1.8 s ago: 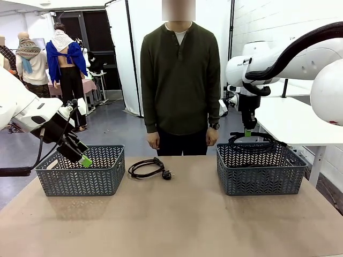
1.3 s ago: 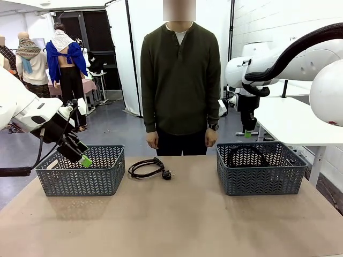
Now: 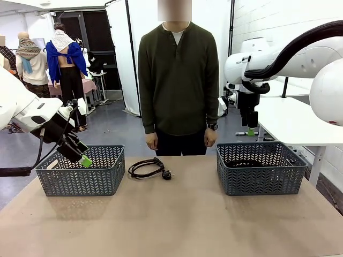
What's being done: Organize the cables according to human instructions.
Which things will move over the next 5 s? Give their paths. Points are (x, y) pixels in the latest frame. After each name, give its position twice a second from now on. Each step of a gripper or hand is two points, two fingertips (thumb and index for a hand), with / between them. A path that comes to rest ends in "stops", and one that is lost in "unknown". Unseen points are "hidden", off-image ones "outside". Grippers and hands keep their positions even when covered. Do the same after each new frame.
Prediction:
hand on the left: (155, 147)/(156, 149) (155, 147)/(156, 150) (154, 147)/(156, 150) (155, 147)/(156, 149) (154, 147)/(155, 150) (148, 149)/(147, 154) (138, 145)/(135, 150) (128, 141)/(122, 147) (118, 137)/(109, 144) stops
hand on the right: (205, 143)/(206, 146) (205, 144)/(206, 147) (205, 144)/(205, 147) (205, 143)/(205, 146) (206, 143)/(206, 146) (208, 143)/(209, 146) (215, 143)/(216, 146) (221, 143)/(223, 146) (228, 142)/(229, 146) (224, 142)/(226, 146) (213, 144)/(214, 147)
robot's right gripper: (245, 127)/(250, 135) (242, 123)/(245, 132) (233, 122)/(230, 130) (225, 137)/(221, 148) (213, 146)/(211, 160) stops

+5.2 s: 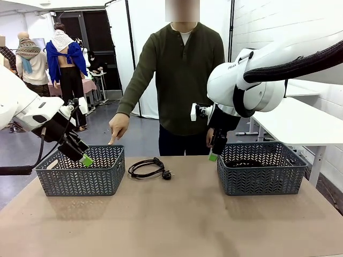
robot's left gripper: (90, 163)/(87, 150) (110, 151)/(104, 140) (126, 146)/(114, 137) (132, 145)/(119, 137) (132, 145)/(119, 136) (132, 145)/(119, 136) (139, 142)/(123, 135) (159, 143)/(141, 141) (165, 148)/(147, 147) (166, 147)/(148, 146) (167, 148)/(148, 149)

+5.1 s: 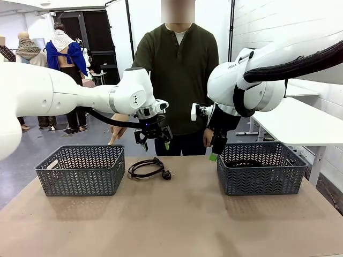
robot's left gripper: (167, 149)/(148, 150) (167, 152)/(148, 156) (169, 155)/(151, 160) (169, 159)/(151, 164) (168, 161)/(150, 165) (168, 161)/(150, 166) (168, 163)/(150, 168) (166, 165)/(149, 170) (166, 167)/(149, 171) stops

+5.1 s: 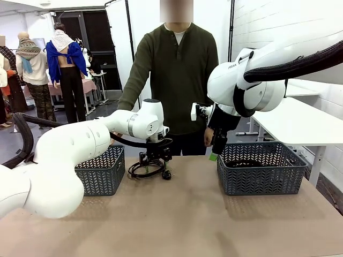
coiled black power cable: (150, 169) (148, 170) (147, 170) (148, 168) (149, 161) (148, 152) (136, 143) (122, 134) (111, 125) (103, 119) (95, 118)
hand on the left: (117, 138)/(109, 145) (117, 138)/(109, 145) (117, 138)/(109, 145) (117, 138)/(109, 145) (130, 140)/(125, 145) (152, 143)/(152, 146) stops
robot's left gripper: (165, 168)/(148, 172) (162, 169)/(152, 171) (159, 170)/(156, 171) (161, 169)/(158, 170) (164, 159)/(161, 159) (165, 149)/(162, 150) (157, 143)/(154, 142) (142, 135)/(139, 134) (125, 125)/(122, 125) (122, 117)/(119, 117) (112, 116)/(108, 116)

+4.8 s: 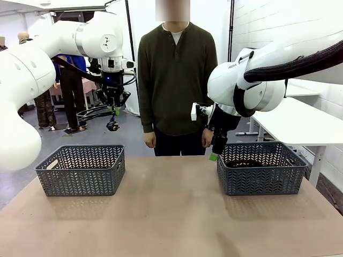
coiled black power cable: (99, 116) (88, 121) (87, 131) (89, 134) (89, 142) (89, 141) (89, 142) (88, 145) (85, 149) (85, 150) (87, 151)
robot's left gripper: (117, 115)/(114, 114) (106, 120)/(103, 119) (104, 128)/(101, 128) (105, 132)/(102, 132) (106, 138)/(102, 138) (106, 138)/(102, 138) (106, 139)/(102, 139) (105, 140)/(101, 140) (101, 145)/(97, 145) stops

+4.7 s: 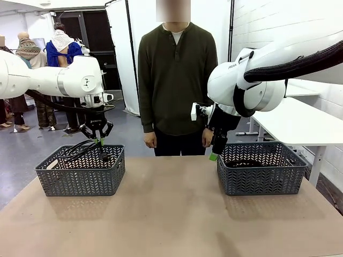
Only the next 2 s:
coiled black power cable: (86, 150) (87, 151) (87, 157) (87, 167) (86, 176)
robot's left gripper: (101, 146)/(98, 146) (102, 147)/(98, 147) (104, 145)/(94, 146) (109, 139)/(89, 142) (109, 140)/(88, 142)

